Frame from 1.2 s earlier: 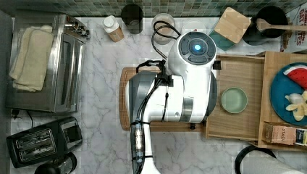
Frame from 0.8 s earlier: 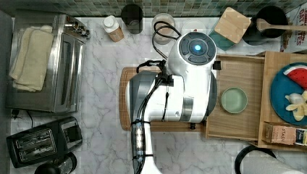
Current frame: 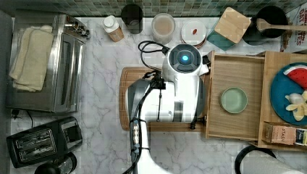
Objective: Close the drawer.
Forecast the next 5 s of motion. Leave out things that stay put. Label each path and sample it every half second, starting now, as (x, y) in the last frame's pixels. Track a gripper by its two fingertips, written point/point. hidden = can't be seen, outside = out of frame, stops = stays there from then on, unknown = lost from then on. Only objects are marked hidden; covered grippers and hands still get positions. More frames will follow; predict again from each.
wooden drawer with black handle: (232, 97) (232, 97) (232, 97) (232, 97) (232, 97) (234, 97) (244, 98) (259, 99) (276, 100) (283, 100) (283, 100)
small green bowl: (234, 100) (234, 100) (234, 100) (234, 100) (234, 100) (236, 100) (245, 101) hidden hidden hidden hidden
gripper: (173, 85)/(169, 83) (166, 80)/(162, 79) (159, 74)/(155, 74) (165, 79)/(161, 79) (175, 80)/(172, 79) (192, 88)/(188, 87) (205, 88)/(201, 87) (219, 91)/(215, 91) (238, 92)/(234, 92) (245, 92)/(241, 93) (245, 92)/(241, 92)

